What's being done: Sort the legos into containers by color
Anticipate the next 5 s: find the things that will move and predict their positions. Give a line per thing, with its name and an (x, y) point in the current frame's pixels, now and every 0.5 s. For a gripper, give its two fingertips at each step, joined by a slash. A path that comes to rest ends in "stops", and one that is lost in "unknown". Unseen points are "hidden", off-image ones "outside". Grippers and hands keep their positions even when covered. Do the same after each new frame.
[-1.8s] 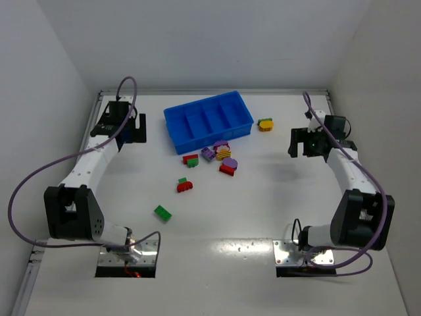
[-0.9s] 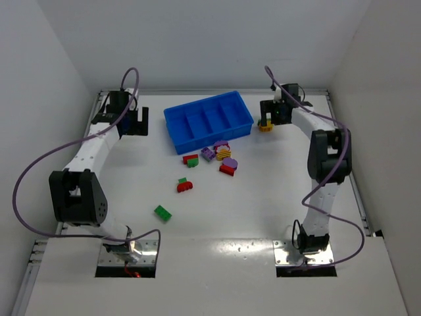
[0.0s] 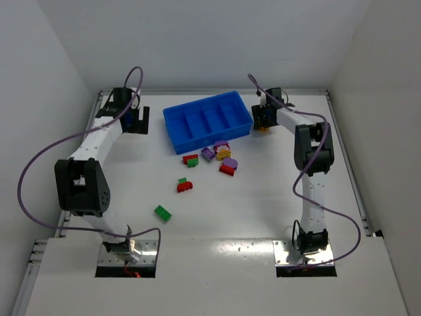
yellow rounded lego: (264, 126) (279, 126) (257, 125) (236, 132) (218, 139) (210, 140) (206, 139) (210, 142) (212, 137) (208, 120) (206, 113)
flat green lego: hidden hidden (251, 123) (233, 129) (215, 135) (207, 135) (202, 135) (197, 133) (183, 122) (177, 116) (178, 119)
robot's left gripper: (119, 128)/(142, 131) (132, 127)/(153, 131) (169, 131)/(180, 136) (191, 136)/(199, 140) (198, 128)/(205, 130) (199, 129)/(207, 130) (204, 130)/(206, 130) (200, 129)/(202, 129) (182, 114)/(186, 114) (174, 113)/(179, 111) (173, 114)/(178, 112)
robot's right gripper: (257, 128)/(268, 125) (272, 128)/(285, 125) (254, 130)/(262, 119) (229, 142)/(233, 129) (216, 145)/(219, 131) (208, 145)/(211, 130) (205, 144)/(208, 129) (205, 145)/(209, 130) (213, 144)/(219, 130) (206, 122)/(216, 113) (202, 115)/(212, 111)

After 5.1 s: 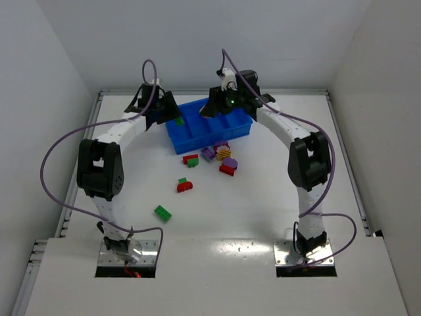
yellow rounded lego: (205, 112) (201, 109) (199, 121) (202, 129) stops
robot's left gripper: (171, 117)/(182, 113) (167, 116)/(184, 110) (148, 97)/(168, 92) (148, 99)/(168, 94) (149, 107)/(169, 102) (167, 134)/(181, 146) (159, 184)/(156, 207) (167, 199)/(156, 219) (168, 205)/(157, 221) (168, 207)/(159, 219) (167, 208)/(159, 218)
robot's right gripper: (201, 113)/(211, 110) (197, 109)/(206, 107) (192, 121)/(201, 118) (191, 123)/(203, 117) (207, 133)/(219, 121) (236, 163)/(245, 148) (245, 161)/(255, 146) (251, 158)/(262, 144) (256, 155)/(268, 142) stops

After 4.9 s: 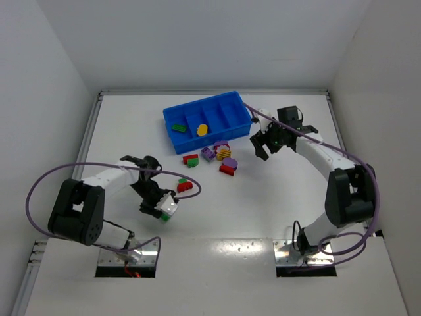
green rectangular lego: (162, 214) (169, 206) (191, 153) (202, 121) (203, 116) (204, 117) (204, 117) (205, 119) (187, 102) (179, 105) (175, 117)
small green lego: (164, 216) (171, 208) (194, 155) (205, 122) (207, 117) (207, 118) (207, 118) (208, 120) (215, 130) (218, 128) (217, 122)
robot's left gripper: (167, 207)/(158, 219) (167, 208)/(162, 215) (194, 147)/(196, 153) (200, 117)/(201, 117) (201, 116)/(201, 116) (202, 118)/(202, 117) (204, 119)/(203, 119) (204, 121)/(204, 121) (186, 102)/(187, 102) (176, 110)/(181, 109) (170, 119)/(178, 117)
robot's right gripper: (257, 154)/(269, 142) (256, 155)/(269, 143) (239, 140)/(249, 131) (227, 123)/(232, 121) (219, 116)/(222, 116) (212, 118)/(213, 118) (207, 117)/(209, 117) (205, 121)/(205, 121) (212, 130)/(213, 129) (218, 127)/(220, 126) (217, 121)/(221, 119)

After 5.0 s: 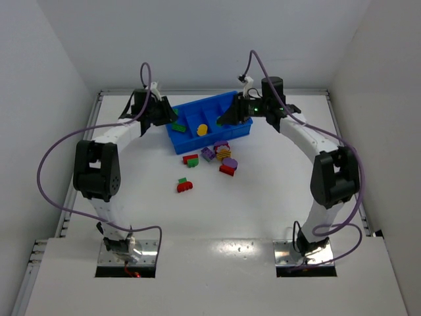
green rectangular lego: (174, 116) (178, 131) (181, 140) (181, 140) hidden hidden hidden (181, 140) (180, 139) stops
small green lego: (219, 122) (200, 119) (186, 122) (183, 129) hidden hidden (183, 130) (183, 130) (183, 128) stops
robot's left gripper: (170, 118)/(178, 117) (164, 118)/(181, 113) (124, 89)/(143, 84) (128, 103)/(147, 101) (151, 121)/(168, 130) (185, 158)/(188, 170) (184, 153)/(184, 166) (186, 156)/(185, 168) (188, 153)/(187, 165) (185, 152)/(185, 164) (186, 152)/(186, 161)
robot's right gripper: (218, 121)/(221, 119) (209, 115)/(213, 114) (181, 120)/(185, 117) (179, 131)/(188, 125) (187, 133)/(198, 124) (239, 128)/(254, 120) (252, 128)/(267, 122) (256, 127)/(271, 121) stops

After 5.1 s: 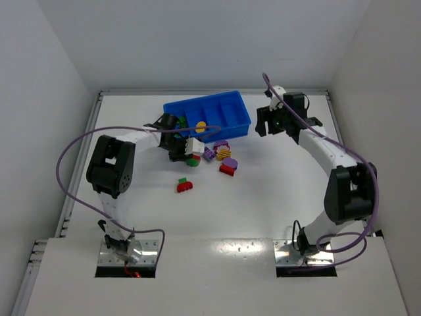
red and green lego stack: (193, 160) (192, 167) (193, 169) (199, 167) (202, 178) (205, 183) stops
robot's left gripper: (186, 152)/(186, 160) (187, 156)/(186, 162) (184, 165)/(184, 170) (193, 145)/(196, 148) (199, 141)/(203, 144) (187, 164)/(196, 179) (194, 178)/(199, 197) (200, 171)/(197, 193) (207, 170)/(198, 190) (206, 174)/(197, 191) (204, 178)/(199, 187)
robot's right gripper: (257, 129)/(271, 124) (256, 130)/(270, 125) (255, 130)/(269, 126) (239, 136)/(249, 134) (232, 137)/(240, 140) (236, 143)/(246, 143) (239, 146)/(250, 145) (242, 150)/(252, 148) stops

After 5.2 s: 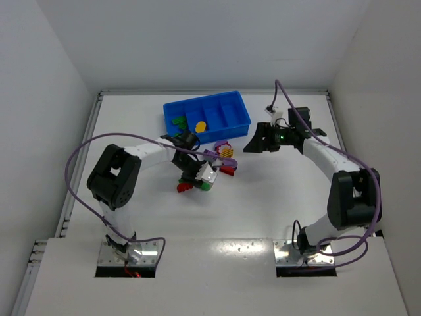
red and green lego stack: (206, 183) (209, 161) (213, 155) (220, 152) (222, 154) (222, 155) (222, 156) (222, 153) (222, 132) (219, 120) (219, 120)
robot's left gripper: (204, 178)/(199, 187) (207, 155)/(205, 166) (209, 144)/(208, 155) (215, 146)/(213, 158) (217, 148)/(215, 161) (219, 150)/(217, 163) (220, 150)/(218, 162) (214, 138)/(217, 162) (205, 129)/(210, 136) (212, 130)/(210, 124) (212, 127)/(210, 125)
robot's right gripper: (244, 150)/(255, 149) (237, 143)/(245, 145) (228, 140)/(230, 143) (229, 145)/(232, 147) (223, 147)/(226, 148) (219, 152)/(221, 152) (219, 154)/(220, 154) (220, 151)/(222, 151) (222, 124)/(224, 123) (219, 118)/(220, 118) (216, 119)/(217, 120)

